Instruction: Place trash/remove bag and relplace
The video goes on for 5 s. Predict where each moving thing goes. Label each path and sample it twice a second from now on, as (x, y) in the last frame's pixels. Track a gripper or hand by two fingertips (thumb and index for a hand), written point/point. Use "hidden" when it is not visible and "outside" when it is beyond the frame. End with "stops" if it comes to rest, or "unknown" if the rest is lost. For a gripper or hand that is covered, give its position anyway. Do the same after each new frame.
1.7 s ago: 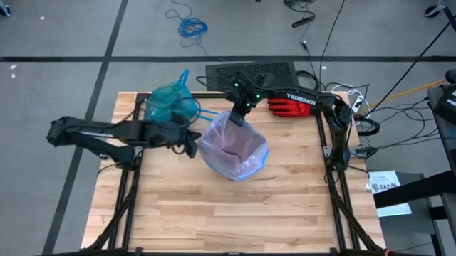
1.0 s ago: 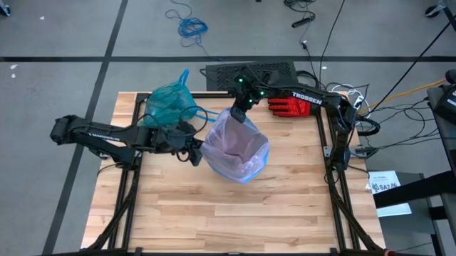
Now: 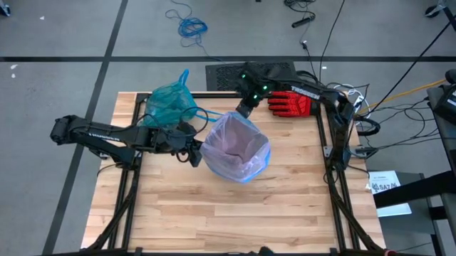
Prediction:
robot's left gripper: (206, 145)/(206, 145) (206, 146)/(206, 146) (207, 148)/(207, 148) (207, 148)/(207, 148) (206, 149)/(206, 149) (204, 149)/(204, 149) (200, 141)/(200, 141) (197, 139)/(197, 139) (197, 137)/(197, 137) (187, 128)/(187, 128) (181, 121)/(181, 121)
robot's right gripper: (239, 114)/(239, 114) (254, 99)/(254, 99) (261, 145)/(261, 145) (262, 166)/(262, 166) (259, 169)/(259, 169) (261, 170)/(261, 170) (266, 164)/(266, 164) (261, 163)/(261, 163) (259, 170)/(259, 170) (269, 177)/(269, 177) (259, 172)/(259, 172)

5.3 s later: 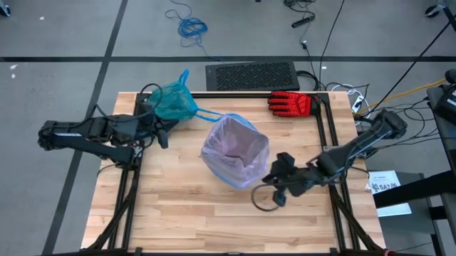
robot's left gripper: (180, 121)/(180, 121) (178, 112)/(178, 112) (182, 120)/(182, 120) (174, 122)/(174, 122) (170, 120)/(170, 120) (170, 120)/(170, 120) (171, 126)/(171, 126) (180, 125)/(180, 125) stops
robot's right gripper: (261, 180)/(261, 180) (269, 147)/(269, 147) (276, 129)/(276, 129) (291, 121)/(291, 121) (289, 124)/(289, 124) (289, 125)/(289, 125) (288, 132)/(288, 132) stops

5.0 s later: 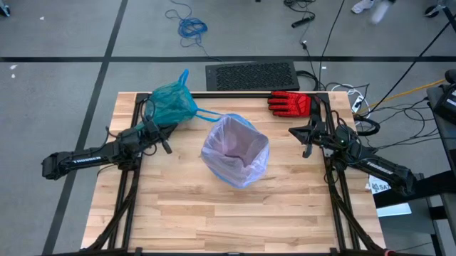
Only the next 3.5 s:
passerby's hand: outside outside outside outside (172, 24)/(176, 29) (46, 9)/(53, 13) outside outside

